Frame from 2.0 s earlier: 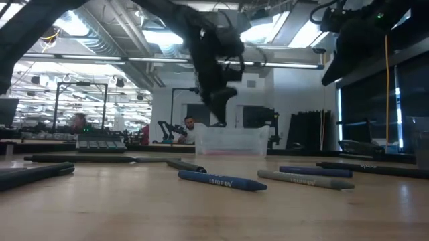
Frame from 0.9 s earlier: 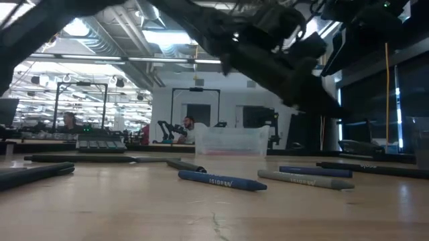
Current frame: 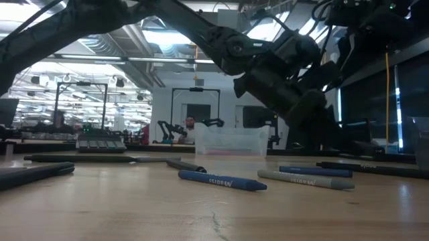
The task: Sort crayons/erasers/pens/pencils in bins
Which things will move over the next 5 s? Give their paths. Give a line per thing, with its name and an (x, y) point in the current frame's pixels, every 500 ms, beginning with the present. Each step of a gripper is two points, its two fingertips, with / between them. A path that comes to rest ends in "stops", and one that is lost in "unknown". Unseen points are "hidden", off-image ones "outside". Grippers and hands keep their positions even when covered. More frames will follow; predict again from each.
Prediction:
black pen with white lettering: (377, 170) (377, 170) (374, 169) (302, 142) (229, 115) (136, 60) (31, 31) hidden hidden hidden hidden
robot's left gripper: (357, 164)/(358, 164) (352, 180)/(353, 181) (339, 189)/(341, 191) (330, 173)/(331, 174) (226, 120)/(226, 121) (129, 50)/(130, 50) outside outside outside outside outside
robot's right gripper: (339, 78)/(332, 80) (341, 81)/(333, 83) (337, 83)/(330, 84) (326, 79)/(325, 77) (329, 77)/(331, 71) (320, 75)/(321, 71) (323, 78)/(323, 74) (306, 64)/(307, 63) (301, 79)/(301, 75) (290, 83)/(289, 79) (294, 86)/(292, 81)

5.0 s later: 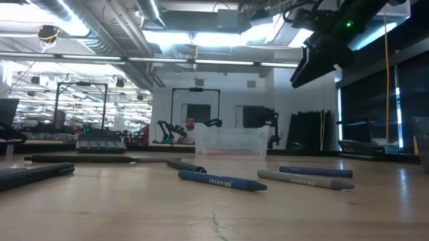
black pen: (80, 159) (80, 159) (80, 159) (80, 159) (80, 159) (80, 159) (80, 159) (79, 159) (72, 158) (52, 105) hidden
robot's left gripper: outside outside (118, 67)/(124, 68) (179, 84)/(185, 85) (189, 93)/(195, 94) (183, 130)/(189, 130) (112, 141)/(115, 142) (89, 158)/(90, 161) (79, 165)/(82, 167) (72, 117)/(73, 118) outside
robot's right gripper: (294, 86)/(292, 81) (293, 61)/(292, 60) (312, 85)/(304, 89) (318, 81)/(310, 87) (312, 71)/(304, 78) (312, 72)/(304, 79) (314, 76)/(306, 82) (312, 74)/(305, 80) (312, 74)/(305, 80) (316, 81)/(308, 86) (321, 92)/(312, 96)

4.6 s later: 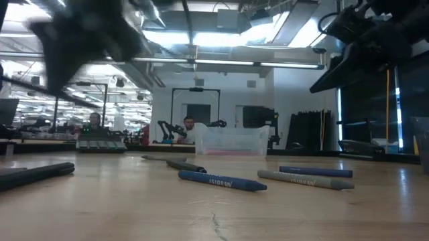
black pen with clip: (28, 176) (28, 176) (28, 176) (28, 176) (28, 176) (30, 173) (40, 161) (49, 148) (57, 137) hidden hidden
robot's left gripper: (51, 96)/(53, 97) outside outside outside (8, 55)/(30, 55) (42, 131)/(63, 134) (37, 170)/(60, 177) (42, 181)/(54, 186) (79, 114)/(82, 115) outside outside
robot's right gripper: (319, 85)/(311, 90) (319, 90)/(311, 94) (316, 85)/(308, 90) (316, 85)/(308, 90) (320, 91)/(312, 95) stops

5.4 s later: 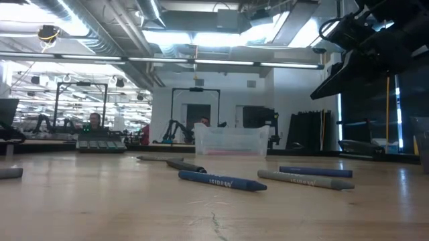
black pen: (186, 166) (186, 166) (186, 166) (186, 166) (186, 166) (160, 161) (135, 156) hidden hidden hidden hidden
blue crayon: (222, 181) (222, 181) (222, 181) (222, 181) (222, 181) (215, 189) (207, 197) (197, 215) (184, 239) hidden hidden
robot's left gripper: outside outside (121, 99)/(127, 100) (201, 135)/(211, 132) (181, 159)/(192, 157) (166, 174)/(177, 174) (159, 178)/(161, 179) (81, 96)/(82, 96) outside outside outside
robot's right gripper: (319, 92)/(311, 96) (317, 90)/(310, 94) (316, 88)/(309, 92) (324, 100)/(316, 103) (324, 100)/(316, 103) (324, 101)/(317, 104) (324, 101)/(317, 104) (316, 88)/(308, 94) (312, 96)/(305, 102) (310, 93)/(302, 100) (309, 92)/(302, 99)

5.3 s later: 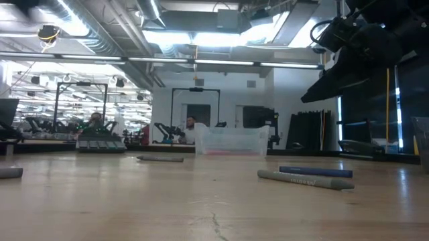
gray crayon: (4, 173) (4, 173) (4, 173) (1, 171) (1, 173) (43, 156) (112, 127) (182, 98) (240, 47) (253, 24) (265, 25)
robot's left gripper: (25, 21)/(30, 2) (159, 91)/(164, 79) outside outside outside (5, 183)/(6, 185) (118, 154)/(119, 154) (185, 112)/(187, 112) (258, 29)/(260, 28) (267, 7)/(269, 6) (278, 7)/(279, 5)
robot's right gripper: (309, 91)/(302, 99) (312, 93)/(304, 102) (311, 92)/(303, 100) (310, 91)/(303, 100) (311, 92)/(304, 101) (306, 85)/(300, 95) (294, 82)/(289, 94) (281, 59)/(268, 81) outside/(275, 5) outside/(270, 1) outside

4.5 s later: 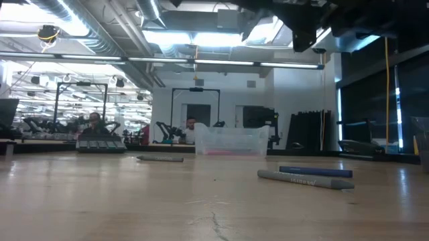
gray crayon: (253, 24) (265, 25) (269, 25) (318, 67) hidden hidden hidden hidden hidden hidden hidden
dark blue crayon: (316, 171) (316, 171) (316, 171) (316, 171) (316, 171) (316, 171) (316, 171) (314, 171) (323, 126) (333, 78) (338, 68)
robot's left gripper: (267, 7)/(269, 6) (278, 7)/(279, 5) (282, 9)/(286, 6) (277, 25)/(290, 15) (283, 91)/(292, 90) (327, 152)/(334, 155) (319, 160)/(324, 163) (298, 187)/(298, 188) (313, 145)/(313, 146) (334, 71)/(336, 71) (344, 56)/(345, 56)
robot's right gripper: outside/(270, 1) outside outside (294, 45)/(291, 49) (415, 68)/(407, 72) outside outside outside (380, 67)/(372, 80) (368, 37)/(352, 53) (366, 53)/(349, 66)

